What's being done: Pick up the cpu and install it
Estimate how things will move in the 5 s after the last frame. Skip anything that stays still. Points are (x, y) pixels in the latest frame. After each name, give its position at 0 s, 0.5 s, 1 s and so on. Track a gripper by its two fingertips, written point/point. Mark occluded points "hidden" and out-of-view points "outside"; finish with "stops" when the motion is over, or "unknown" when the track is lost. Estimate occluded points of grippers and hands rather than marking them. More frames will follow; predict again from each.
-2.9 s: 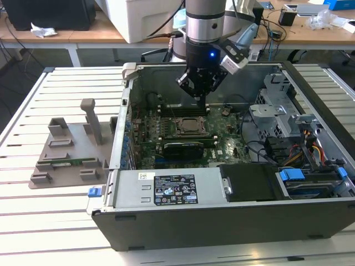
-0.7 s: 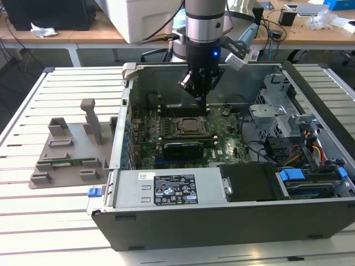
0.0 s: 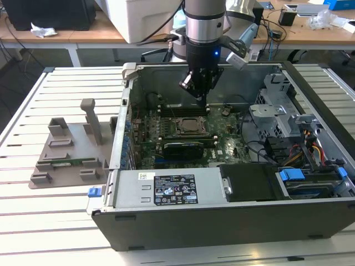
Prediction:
gripper: (201, 106)/(201, 106) (201, 105)/(201, 106) (201, 105)/(201, 106) (201, 106)/(201, 106) (201, 106)/(201, 106) (201, 106)/(201, 106) (201, 106)/(200, 107) (200, 107)/(200, 107) (200, 107)/(200, 107) (197, 107)/(196, 107) (192, 104)/(192, 104)

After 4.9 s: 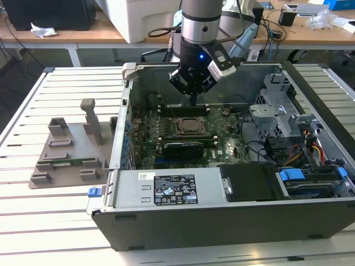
thin metal CPU socket lever: (172, 111) (172, 111) (172, 111) (172, 111) (172, 111) (176, 111) (179, 110) (185, 112) (187, 112) stops
gripper: (193, 104)/(193, 104) (185, 104)/(184, 105) (172, 105)/(172, 105) (163, 104)/(163, 104) (163, 102)/(163, 102) (164, 103)/(163, 103) (177, 103)/(177, 103) (178, 103)/(178, 103) (180, 107)/(180, 107) (182, 111)/(182, 111) (187, 112)/(187, 112)

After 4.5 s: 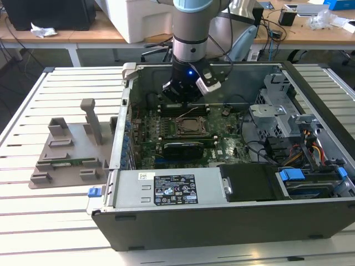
gripper: (182, 111)/(182, 111) (187, 112)/(187, 112) (189, 114)/(189, 114) (191, 115)/(190, 115) (192, 116)/(191, 116) (192, 117)/(192, 117) (194, 117)/(193, 117) (195, 115)/(194, 115) (195, 116)/(195, 116) (196, 121)/(196, 121) (197, 122)/(196, 122)

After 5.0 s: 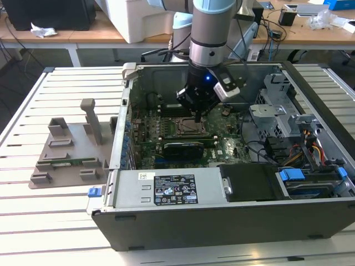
gripper: (197, 122)/(196, 122) (198, 113)/(198, 113) (198, 108)/(198, 108) (198, 108)/(198, 108) (198, 108)/(198, 108) (199, 109)/(198, 109) (200, 118)/(200, 118) (200, 120)/(199, 120) (198, 119)/(198, 119) (192, 123)/(192, 123) (184, 127)/(184, 127)

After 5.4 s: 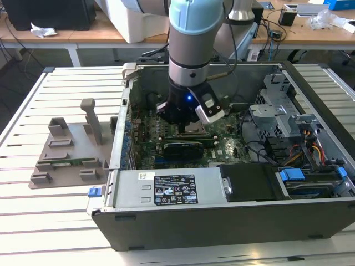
gripper: (181, 130)/(181, 130) (179, 134)/(178, 134) (177, 137)/(177, 137) (176, 137)/(176, 137) (176, 135)/(175, 135) (176, 133)/(175, 133) (178, 128)/(178, 128) (186, 127)/(186, 127) (192, 126)/(192, 126) (192, 120)/(192, 120) (193, 111)/(193, 111)

